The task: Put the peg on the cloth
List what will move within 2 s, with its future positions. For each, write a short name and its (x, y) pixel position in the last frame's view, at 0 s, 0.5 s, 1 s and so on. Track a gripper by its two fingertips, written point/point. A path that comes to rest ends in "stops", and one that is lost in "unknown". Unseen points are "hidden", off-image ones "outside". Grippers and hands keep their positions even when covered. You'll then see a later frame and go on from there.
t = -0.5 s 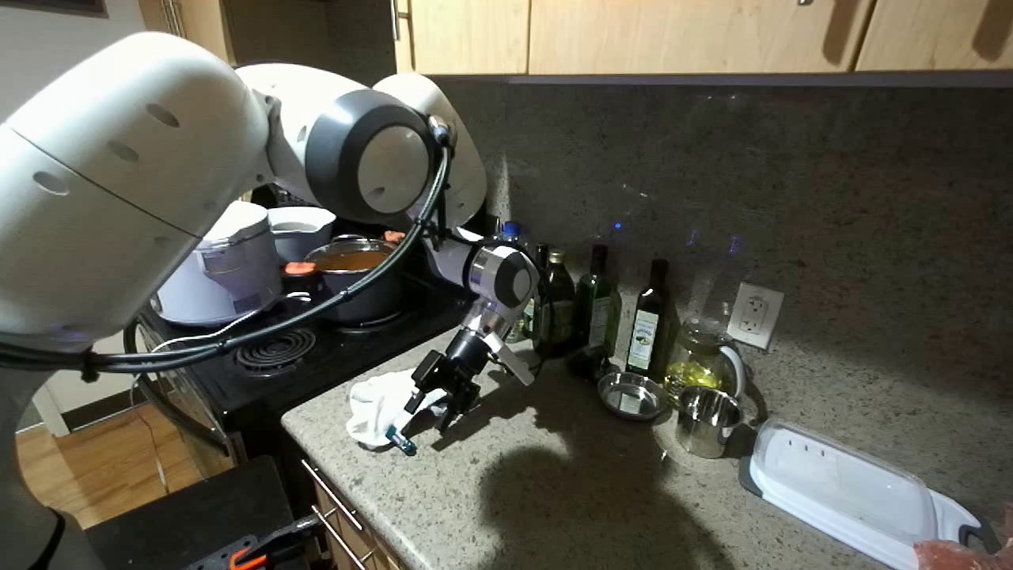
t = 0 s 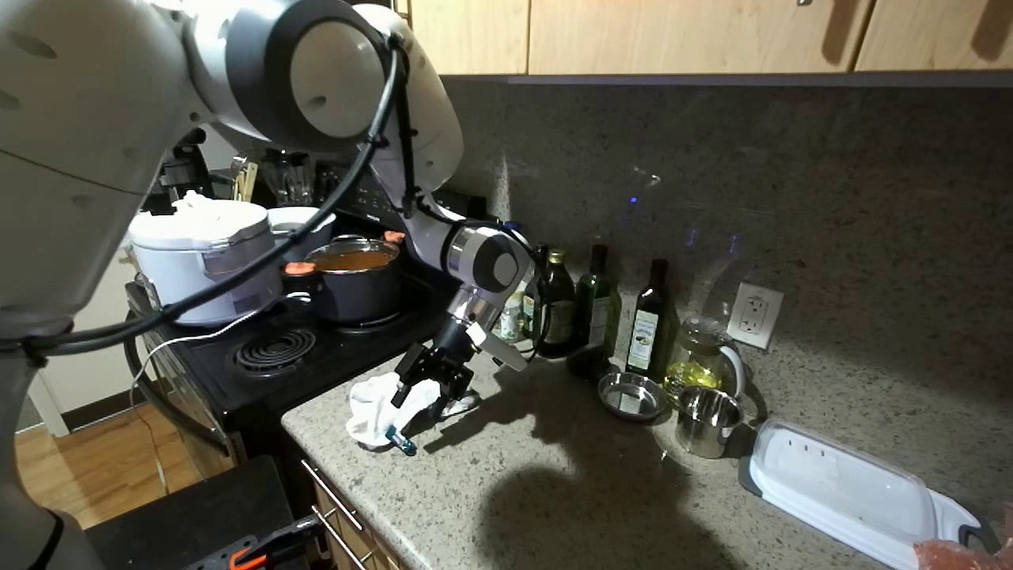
gripper: (431, 417)/(398, 407) (415, 417)/(371, 414) (393, 429)/(339, 437) (387, 440)/(327, 461) (412, 424)/(356, 451)

